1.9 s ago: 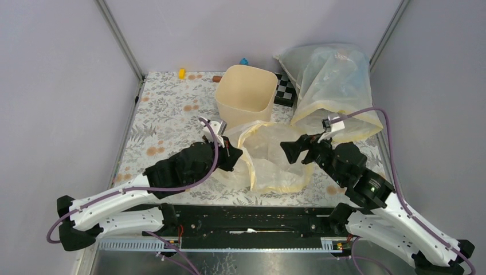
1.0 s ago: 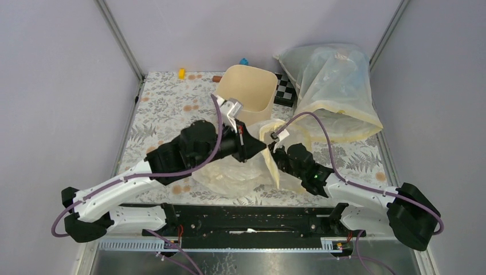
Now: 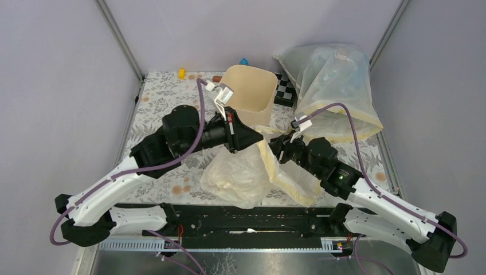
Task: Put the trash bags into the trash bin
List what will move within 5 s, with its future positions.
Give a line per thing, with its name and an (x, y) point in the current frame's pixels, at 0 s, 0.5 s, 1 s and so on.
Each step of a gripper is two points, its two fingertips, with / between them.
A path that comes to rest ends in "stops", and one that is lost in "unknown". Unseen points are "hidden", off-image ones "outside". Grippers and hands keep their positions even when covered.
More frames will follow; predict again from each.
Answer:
translucent trash bag with yellow rim: (257, 169) (260, 168) (260, 160) (262, 144) (279, 99) (263, 61) (252, 59) (263, 65) (262, 71) (268, 78) (267, 81)
robot's left gripper: (263, 135)/(263, 135) (256, 132)/(256, 132) (252, 131)/(252, 131) (241, 119)/(241, 119) (222, 63)/(222, 63) (209, 31)/(209, 31) (211, 42)/(211, 42) (221, 35)/(221, 35) (226, 45)/(226, 45) (234, 59)/(234, 59) (238, 60)/(238, 60)
robot's right gripper: (262, 145)/(271, 139) (277, 146)/(298, 136) (284, 146)/(307, 138) (293, 121)/(293, 121) (302, 52)/(302, 52) (284, 16)/(284, 16) (263, 24)/(263, 24) (290, 23)/(290, 23) (278, 45)/(289, 43) (283, 56)/(286, 54) (258, 76)/(258, 76)

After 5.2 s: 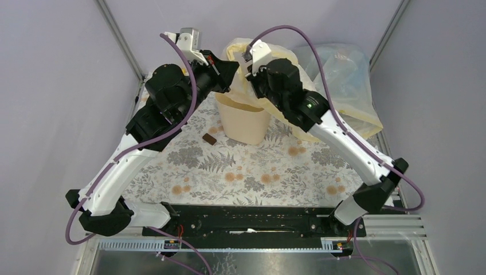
translucent trash bag with yellow rim: (267, 82) (265, 84) (264, 85) (261, 85) (254, 82) (252, 85) (251, 84) (254, 79) (253, 85) (251, 87) (250, 88)
robot's left gripper: (238, 62)/(238, 62) (232, 62)/(232, 62) (233, 60)/(233, 60) (225, 59)/(225, 59) (221, 64)/(221, 64) (221, 70)/(221, 70) (209, 73)/(209, 73) (205, 72)/(205, 72) (207, 73)/(207, 73) (204, 73)/(212, 68) (182, 73)/(201, 68)
robot's right gripper: (254, 76)/(254, 76) (257, 83)/(257, 83) (260, 87)/(260, 87) (254, 92)/(254, 92) (249, 92)/(249, 92) (252, 116)/(252, 116) (255, 118)/(255, 118) (252, 104)/(257, 101) (253, 110)/(256, 108) (252, 117)/(257, 113) (251, 120)/(256, 115)

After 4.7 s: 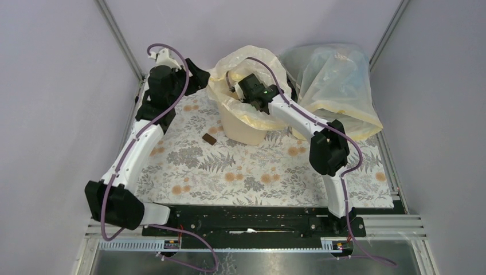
robot's left gripper: (194, 78)/(208, 73) (190, 59)/(211, 63) (221, 61)/(232, 65) (228, 51)/(228, 51) (227, 69)/(227, 69) (228, 74)/(228, 74) (226, 76)/(226, 76) (226, 77)/(226, 77) (226, 77)/(226, 77) (223, 78)/(223, 78) (219, 77)/(226, 76)
robot's right gripper: (252, 118)/(257, 114) (251, 120)/(256, 116) (251, 121)/(255, 116) (252, 123)/(256, 119) (248, 115)/(254, 109) (237, 102)/(252, 95) (233, 96)/(251, 93) (237, 93)/(254, 93) (225, 82)/(234, 85) (236, 68)/(236, 72) (263, 72)/(273, 71)

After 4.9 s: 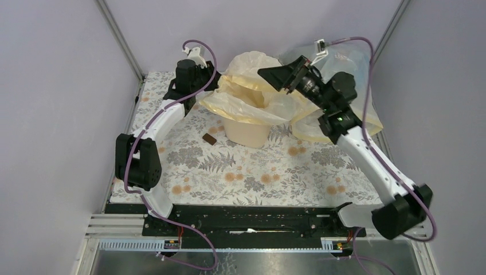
translucent trash bag with yellow rim: (251, 90) (251, 91) (251, 93) (251, 93) (251, 95) (250, 97) (249, 98) (248, 104) (248, 106) stops
robot's left gripper: (221, 78)/(225, 77) (206, 61)/(223, 58) (197, 89)/(212, 83) (207, 98)/(212, 93) (209, 94)/(209, 94) (217, 94)/(217, 94) (227, 88)/(228, 85) (232, 88)/(232, 86) (215, 90)/(220, 83) (196, 91)/(205, 82) (190, 98)/(200, 88)
robot's right gripper: (259, 70)/(265, 70) (284, 105)/(303, 104) (283, 111)/(302, 111) (278, 114)/(290, 115) (280, 114)/(281, 114) (276, 111)/(280, 112) (266, 117)/(271, 116) (249, 135)/(260, 131) (271, 127)/(292, 122) (273, 96)/(298, 88) (266, 76)/(284, 72)

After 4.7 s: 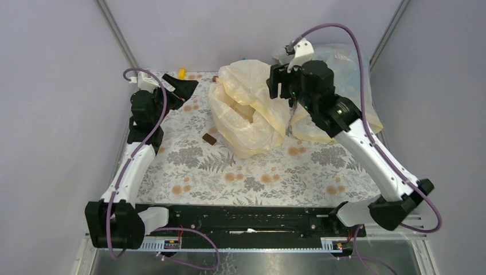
translucent trash bag with yellow rim: (249, 107) (248, 110) (248, 113) (247, 115) (247, 115) (247, 115) (247, 115) (249, 113) (248, 114) (247, 116) (246, 117)
robot's left gripper: (186, 91)/(196, 81) (201, 104)/(211, 96) (211, 105)/(217, 100) (213, 103)/(219, 99) (213, 102)/(220, 97) (215, 99)/(221, 94) (215, 99)/(221, 94) (214, 99)/(221, 95) (214, 99)/(220, 95) (217, 99)/(222, 95) (226, 91)/(231, 89)
robot's right gripper: (268, 81)/(287, 75) (263, 77)/(274, 74) (255, 95)/(255, 95) (252, 113)/(252, 113) (251, 100)/(265, 94) (248, 108)/(258, 99) (255, 107)/(255, 107) (289, 91)/(289, 91) (289, 99)/(289, 99) (275, 116)/(275, 116) (272, 131)/(272, 131)

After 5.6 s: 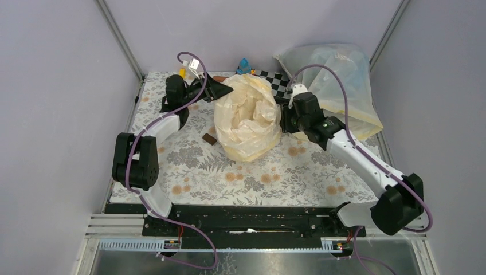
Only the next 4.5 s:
robot's left gripper: (229, 90)/(233, 89) (230, 91)/(234, 89) (230, 91)/(235, 90) (230, 91)/(235, 90) (230, 92)/(235, 91) (230, 92)/(235, 91) (221, 97)/(230, 93) (196, 110)/(204, 101) (204, 118)/(208, 109) (213, 114)/(213, 112)
robot's right gripper: (281, 124)/(289, 122) (264, 86)/(273, 81) (255, 90)/(262, 86) (258, 86)/(261, 85) (269, 77)/(269, 77) (269, 89)/(269, 89) (266, 99)/(270, 98) (275, 79)/(284, 78) (246, 104)/(246, 104) (248, 116)/(248, 116)

